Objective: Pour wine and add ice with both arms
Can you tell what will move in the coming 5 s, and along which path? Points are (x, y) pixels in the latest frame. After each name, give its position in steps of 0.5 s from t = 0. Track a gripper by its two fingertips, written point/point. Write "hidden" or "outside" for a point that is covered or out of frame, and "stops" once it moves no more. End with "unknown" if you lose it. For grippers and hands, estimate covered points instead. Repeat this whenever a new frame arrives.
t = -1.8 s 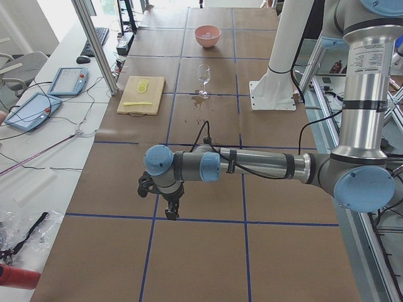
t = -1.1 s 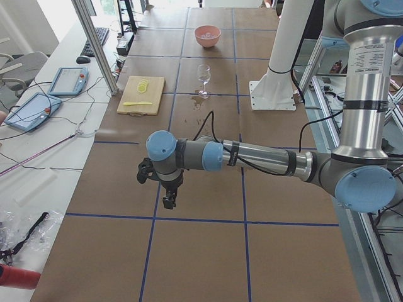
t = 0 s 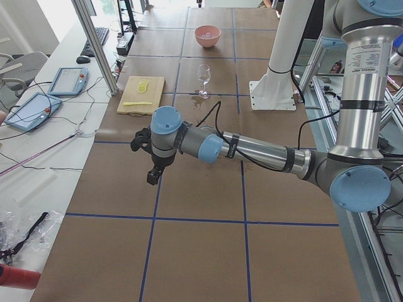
robot's left gripper: (156, 182)/(168, 165) (157, 165)/(170, 153) (180, 159)/(190, 144) (194, 154)/(202, 139) (203, 151)/(209, 137) (208, 149)/(215, 136) (210, 151)/(215, 139) (207, 152)/(211, 139) (205, 153)/(208, 142) (204, 153)/(206, 144) (204, 149)/(205, 146)

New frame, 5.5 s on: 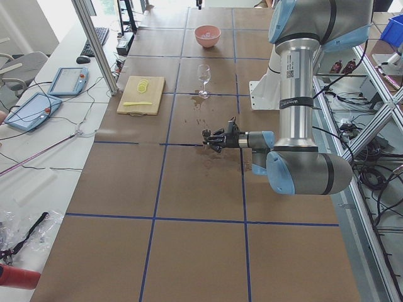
steel jigger: (207, 139) (207, 114) (208, 92) (208, 80) (206, 76) (202, 75) (200, 74) stops
robot's left gripper: (203, 142)/(204, 139) (204, 118)/(205, 115) (204, 95)/(206, 93) (205, 81)/(207, 79) (202, 78)/(203, 77) (197, 77)/(199, 77) stops

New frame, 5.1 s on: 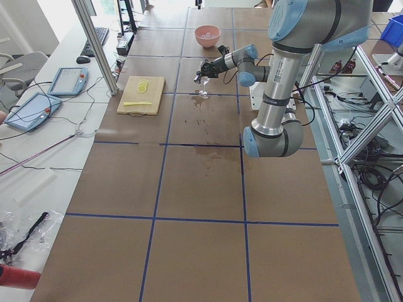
steel jigger: (201, 72) (201, 71) (200, 71) (199, 70) (199, 70) (198, 70) (197, 69) (198, 85) (199, 106) (199, 130) (201, 144)
robot's left gripper: (197, 75)/(199, 77) (197, 75)/(199, 77) (196, 75)/(198, 77) (195, 73)/(197, 76) (195, 74)/(197, 76) (194, 72)/(196, 74) (194, 72)/(196, 73) (194, 85)/(196, 85) (197, 112)/(199, 110) (197, 143)/(199, 140) (199, 148)/(200, 145)

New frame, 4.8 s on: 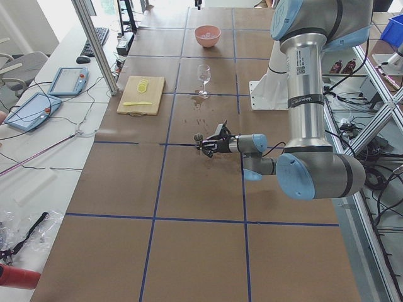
steel jigger: (199, 144) (204, 144) (208, 144) (212, 145) stops
robot's left gripper: (197, 148)/(199, 145) (202, 148)/(204, 145) (206, 147)/(208, 144) (207, 148)/(209, 144) (207, 152)/(213, 140) (212, 155)/(219, 142) (221, 167)/(229, 154) (218, 174)/(227, 160) (212, 173)/(222, 158) (206, 172)/(215, 155) (204, 173)/(213, 155)
robot's right gripper: (200, 12)/(198, 9) (200, 13)/(198, 9) (200, 13)/(198, 10) (200, 13)/(198, 10) (200, 13)/(198, 10) (200, 13)/(198, 10) (200, 13)/(199, 10) (201, 17)/(200, 14) (207, 29)/(206, 25) (211, 36)/(210, 32) (209, 38)/(209, 36)

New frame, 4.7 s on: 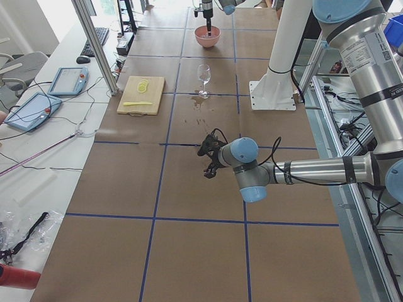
robot's left gripper: (206, 171)/(215, 155) (203, 173)/(212, 156) (194, 187)/(204, 170) (167, 194)/(177, 176) (157, 189)/(167, 171) (165, 192)/(176, 173) (171, 191)/(181, 172) (174, 190)/(185, 170) (173, 191)/(183, 172) (169, 196)/(179, 176) (168, 195)/(179, 176)
robot's right gripper: (211, 37)/(211, 33) (208, 38)/(208, 37) (206, 35)/(206, 34) (201, 31)/(201, 30) (200, 41)/(200, 41) (203, 57)/(204, 56) (204, 63)/(204, 63) (201, 66)/(202, 65) (201, 60)/(204, 56) (196, 42)/(197, 37) (193, 18)/(192, 13)

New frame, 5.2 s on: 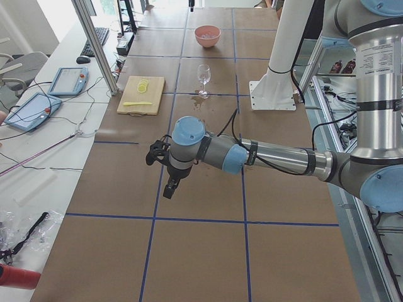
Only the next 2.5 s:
robot's left gripper: (169, 196)/(180, 177) (173, 203)/(183, 183) (182, 211)/(189, 190) (190, 214)/(194, 193) stops

